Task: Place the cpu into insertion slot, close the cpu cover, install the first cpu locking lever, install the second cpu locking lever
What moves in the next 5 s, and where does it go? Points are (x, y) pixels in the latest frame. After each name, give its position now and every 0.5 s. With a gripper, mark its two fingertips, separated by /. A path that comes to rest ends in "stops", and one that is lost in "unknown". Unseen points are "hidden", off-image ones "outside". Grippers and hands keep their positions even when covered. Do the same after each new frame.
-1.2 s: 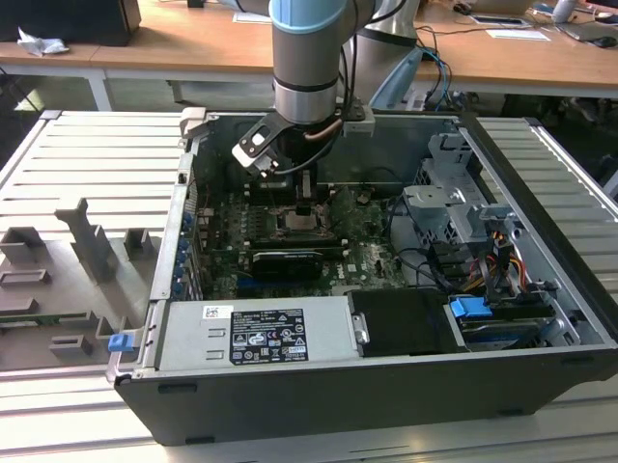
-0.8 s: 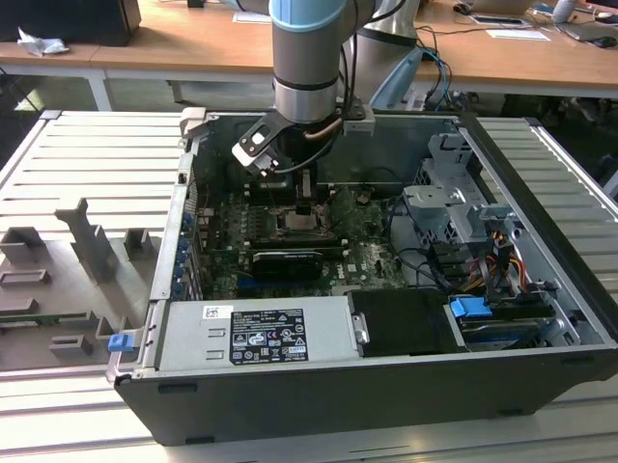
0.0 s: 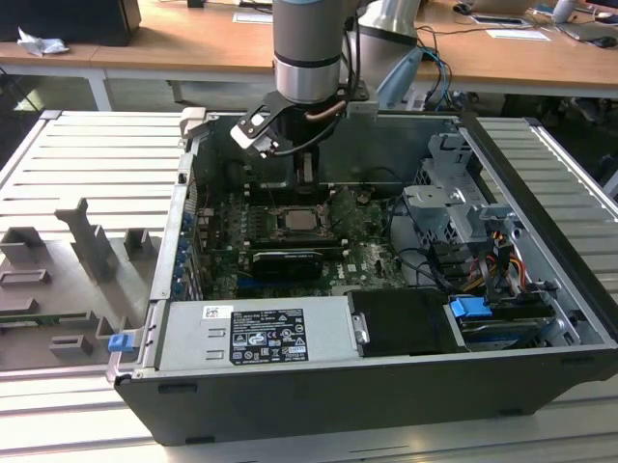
gripper: (304, 202)/(304, 202) (305, 194)/(305, 193) (310, 189)/(310, 189) (333, 189)/(333, 189) (338, 192)/(338, 191) (343, 192)/(343, 192) (353, 192)/(353, 192) (358, 193)/(358, 193) (363, 194)/(363, 194) (363, 198)/(363, 198) (360, 199)/(360, 199)

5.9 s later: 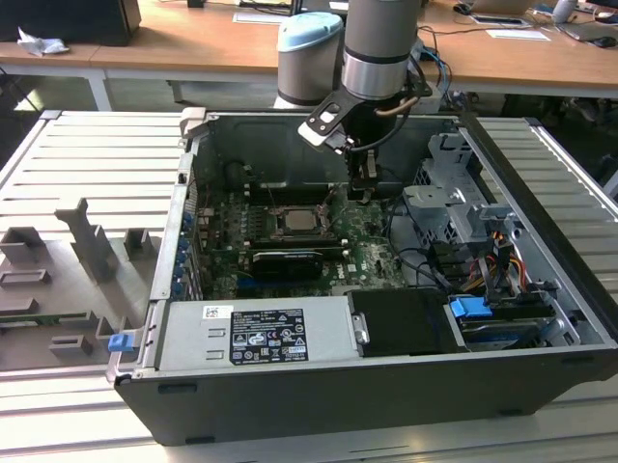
metal CPU socket cover: (332, 205) (331, 204) (329, 203) (326, 203) (323, 203) (317, 207) (307, 214) (301, 219) stops
gripper: (356, 199)/(356, 199) (352, 199)/(352, 199) (349, 199)/(349, 199) (346, 199)/(346, 199) (342, 199)/(341, 199) (339, 200)/(339, 199) (335, 200)/(335, 200) stops

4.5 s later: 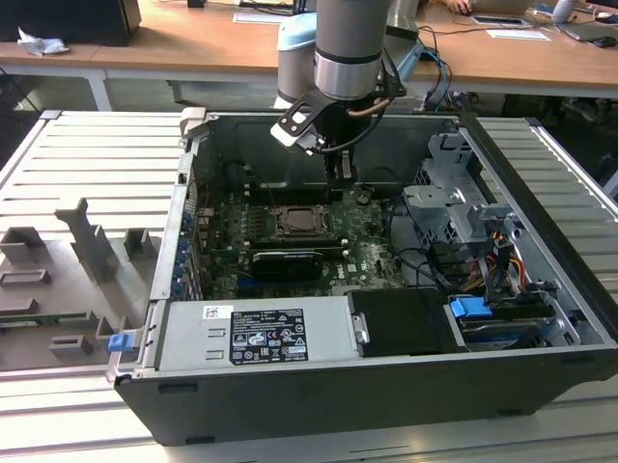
gripper: (334, 200)/(334, 200) (333, 200)/(333, 200) (332, 200)/(332, 200) (330, 200)/(330, 200) (328, 204)/(327, 204) (325, 205)/(325, 205) (318, 205)/(318, 205) (312, 205)/(312, 205) (306, 205)/(306, 205) (302, 206)/(302, 205) (301, 205)/(301, 205)

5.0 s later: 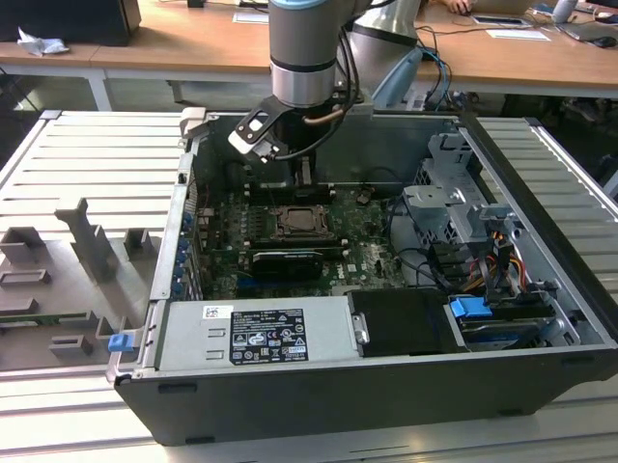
gripper: (301, 205)/(301, 205) (301, 202)/(301, 201) (302, 193)/(302, 193) stops

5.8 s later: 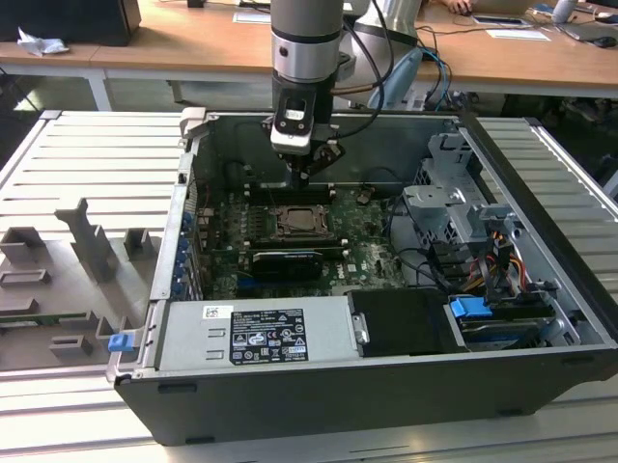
gripper: (299, 188)/(299, 188) (300, 188)/(299, 188) (299, 189)/(299, 189) (299, 189)/(298, 189) (298, 189)/(298, 189) (297, 189)/(297, 189) (297, 189)/(297, 189) (292, 189)/(292, 190) (280, 190)/(279, 190) (267, 190)/(266, 190) (259, 190)/(259, 190)

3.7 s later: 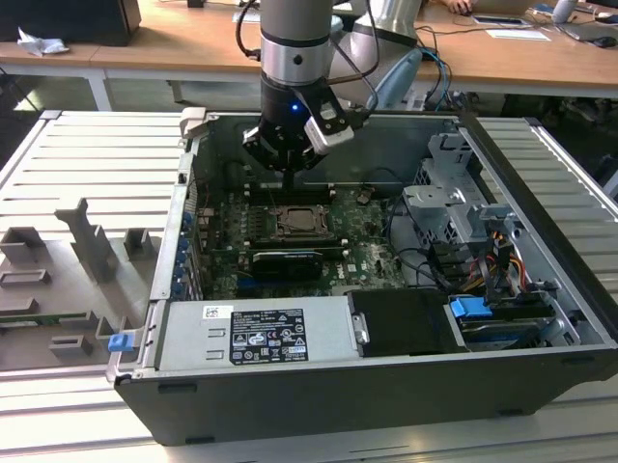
metal CPU locking lever: (271, 197) (271, 197) (271, 197) (271, 197) (271, 197) (272, 196) (273, 196) (278, 196) (285, 197) (291, 198) (295, 199)
gripper: (287, 190)/(286, 190) (274, 190)/(274, 190) (263, 190)/(263, 190) (257, 189)/(256, 189) (255, 188)/(254, 188) (255, 186)/(254, 186) (261, 184)/(260, 184) (275, 185)/(274, 185) (284, 186)/(283, 186) (287, 184)/(287, 184) (290, 189)/(290, 189)

